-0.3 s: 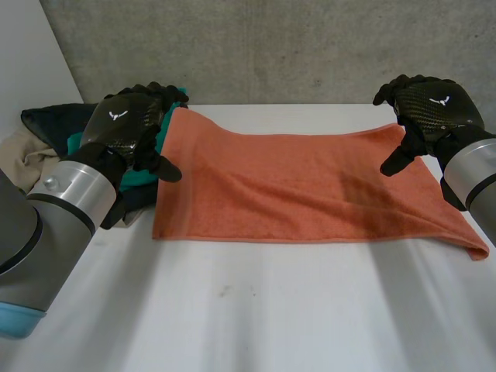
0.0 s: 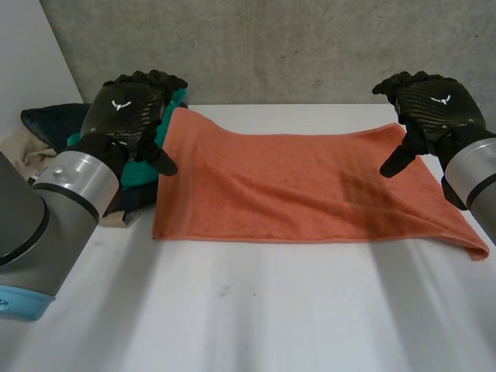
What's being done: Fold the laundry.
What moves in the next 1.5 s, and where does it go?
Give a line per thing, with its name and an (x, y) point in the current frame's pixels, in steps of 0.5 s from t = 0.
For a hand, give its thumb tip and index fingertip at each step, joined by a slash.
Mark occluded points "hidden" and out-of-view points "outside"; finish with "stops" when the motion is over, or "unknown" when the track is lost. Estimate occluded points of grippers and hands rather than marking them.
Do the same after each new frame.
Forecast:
orange towel: (305, 188) (305, 188) (328, 188) (347, 194)
left black-gloved robot hand: (173, 170)/(185, 84) (224, 166)/(229, 153) (261, 165)/(274, 145) (206, 171)/(225, 120)
right black-gloved robot hand: (384, 173)/(374, 91) (382, 177)/(372, 96) (381, 188)/(368, 114) (381, 188)/(369, 114)

